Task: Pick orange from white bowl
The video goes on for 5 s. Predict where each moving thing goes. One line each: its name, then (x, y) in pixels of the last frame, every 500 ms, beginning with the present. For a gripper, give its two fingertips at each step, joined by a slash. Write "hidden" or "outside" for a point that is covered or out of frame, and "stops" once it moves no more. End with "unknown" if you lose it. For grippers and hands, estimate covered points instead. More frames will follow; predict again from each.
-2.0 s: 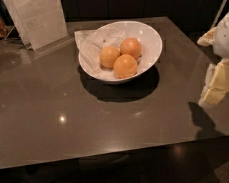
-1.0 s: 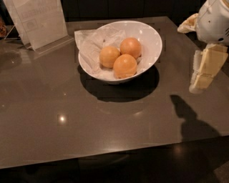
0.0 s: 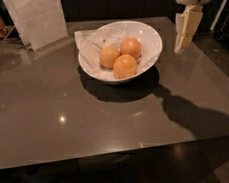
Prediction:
robot gripper: (152, 0)/(177, 52) (148, 0)/(172, 48) (142, 3)/(165, 45) (136, 8)/(156, 43) (130, 12)/(147, 42) (120, 23)/(135, 51) (116, 30)/(131, 55) (116, 30)/(131, 55) (116, 29)/(131, 56) stops

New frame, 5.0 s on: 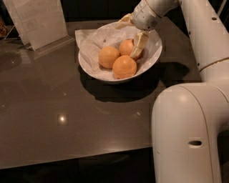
robot gripper: (115, 28)/(132, 57) (116, 28)/(132, 57) (116, 31)/(131, 56) (118, 33)/(131, 57) (124, 35)/(138, 63) (128, 37)/(142, 66) (128, 39)/(144, 66) (130, 33)/(146, 62) (130, 27)/(147, 58) (129, 23)/(145, 55) (127, 22)/(142, 54)

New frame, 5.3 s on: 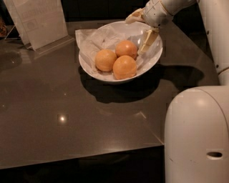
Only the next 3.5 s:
orange: (126, 51) (126, 51) (126, 51) (126, 51) (126, 51) (127, 50) (128, 48) (129, 45)
orange: (106, 60) (106, 60) (106, 60) (106, 60) (106, 59) (106, 56) (108, 56) (109, 57)
white paper liner: (109, 54) (109, 54) (109, 54) (109, 53) (110, 51) (112, 50) stops
robot gripper: (126, 22)/(139, 54) (121, 26)/(137, 58) (119, 28)/(136, 62) (118, 30)/(136, 63) (117, 35)/(135, 63) (119, 40)/(135, 63) (122, 39)/(134, 61) (123, 36)/(134, 58)

